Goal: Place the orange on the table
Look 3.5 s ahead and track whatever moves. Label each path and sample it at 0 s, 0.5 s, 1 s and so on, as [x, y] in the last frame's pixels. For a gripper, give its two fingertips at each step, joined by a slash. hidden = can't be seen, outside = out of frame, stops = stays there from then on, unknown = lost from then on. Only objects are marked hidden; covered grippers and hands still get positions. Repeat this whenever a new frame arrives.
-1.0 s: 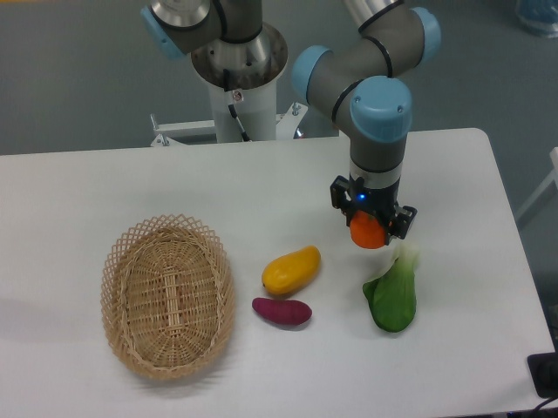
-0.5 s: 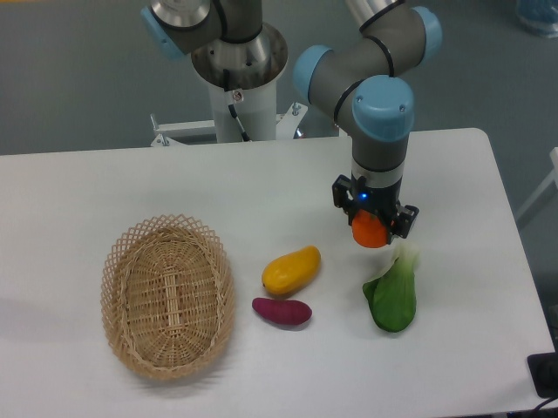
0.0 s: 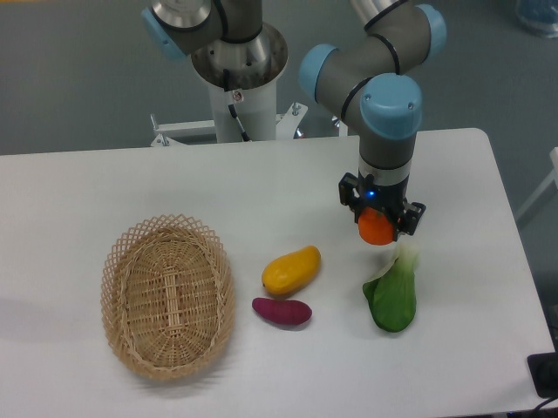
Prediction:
orange: [377, 226] [361, 212] [340, 203] [326, 200] [318, 201] [313, 202] stops
black two-finger gripper: [357, 220]/[396, 238] [344, 206]/[378, 224] [325, 195]/[355, 215] [310, 190]/[340, 213] [302, 190]/[333, 215] [296, 189]/[330, 218] [326, 195]/[366, 223] [353, 201]/[398, 226]

